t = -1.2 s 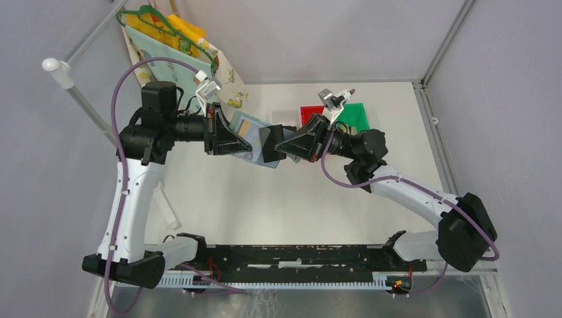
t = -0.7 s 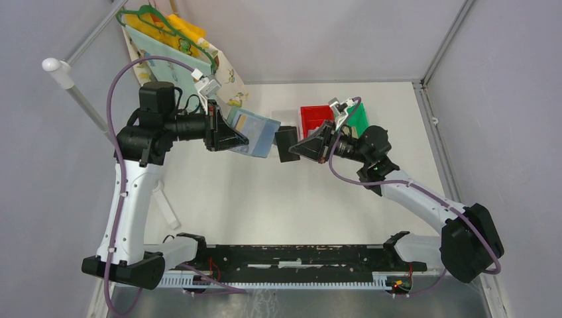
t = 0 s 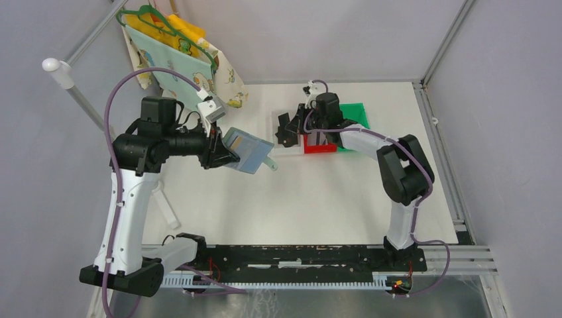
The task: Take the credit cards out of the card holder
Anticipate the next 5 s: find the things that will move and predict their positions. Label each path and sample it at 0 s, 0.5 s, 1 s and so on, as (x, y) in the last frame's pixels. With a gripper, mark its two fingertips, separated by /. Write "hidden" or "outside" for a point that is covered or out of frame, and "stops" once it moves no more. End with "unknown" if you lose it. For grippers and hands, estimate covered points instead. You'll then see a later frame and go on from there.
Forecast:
light blue card holder: (248, 150) (246, 167) (245, 178) (247, 174) stops
robot's left gripper: (238, 153)/(240, 157) (236, 172)/(237, 175) (237, 179)/(239, 183) (246, 177)/(247, 181) (244, 160)/(252, 179) (198, 141)/(217, 149) (196, 145)/(215, 149) (198, 148)/(217, 148) (206, 155)/(227, 156) (195, 151)/(217, 149) (195, 152)/(217, 149)
robot's right gripper: (287, 127)/(287, 127) (279, 134)/(282, 134) (281, 126)/(296, 122) (300, 155)/(319, 146) (318, 158)/(339, 151) (371, 165)/(397, 171) (402, 170)/(426, 184) (403, 162)/(427, 175) (390, 151)/(417, 159) (386, 151)/(413, 155) (385, 152)/(412, 156)

